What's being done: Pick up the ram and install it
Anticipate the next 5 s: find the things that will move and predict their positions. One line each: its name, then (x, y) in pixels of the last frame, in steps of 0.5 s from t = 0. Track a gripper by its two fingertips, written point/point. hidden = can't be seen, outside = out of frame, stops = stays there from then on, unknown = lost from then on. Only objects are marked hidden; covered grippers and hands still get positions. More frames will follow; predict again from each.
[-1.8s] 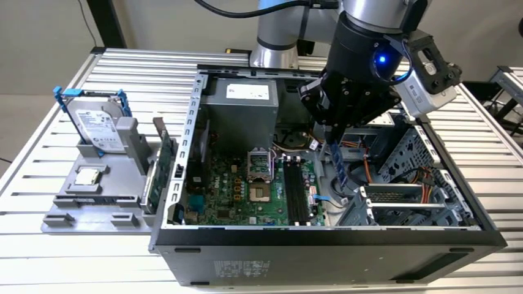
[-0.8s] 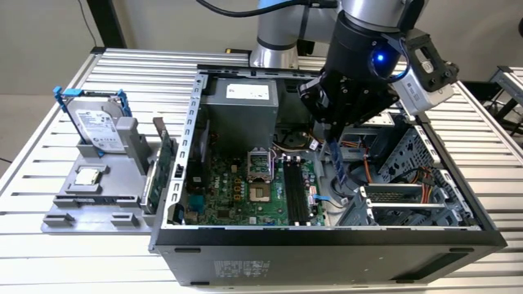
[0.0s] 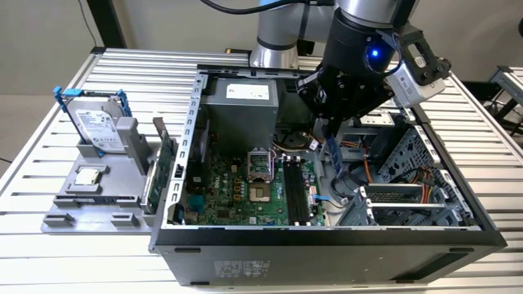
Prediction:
blue RAM stick: (332, 148) (330, 150) (329, 153) (328, 155) (326, 157) (325, 159) (324, 161) (323, 164) (322, 166) (320, 169) (319, 172)
gripper: (329, 133)/(329, 133) (328, 134)/(328, 134) (326, 137)/(326, 137) (324, 140)/(324, 140) (323, 142)/(323, 142) (323, 143)/(323, 143) (322, 146)/(322, 146) (321, 150)/(321, 150) (319, 153)/(319, 153) (318, 156)/(318, 156) (316, 158)/(316, 158)

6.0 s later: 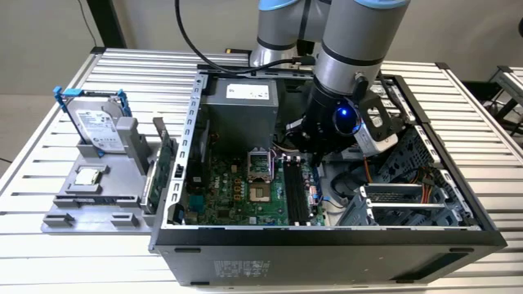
blue RAM stick: (315, 176) (315, 178) (314, 179) (313, 180) (312, 182) (311, 183) (310, 185) (308, 187) stops
gripper: (314, 163)/(314, 163) (313, 166)/(313, 166) (313, 167)/(313, 167) (312, 168)/(312, 168) (311, 170)/(311, 170) (310, 172)/(310, 172) (308, 174)/(308, 174) (307, 176)/(307, 176) stops

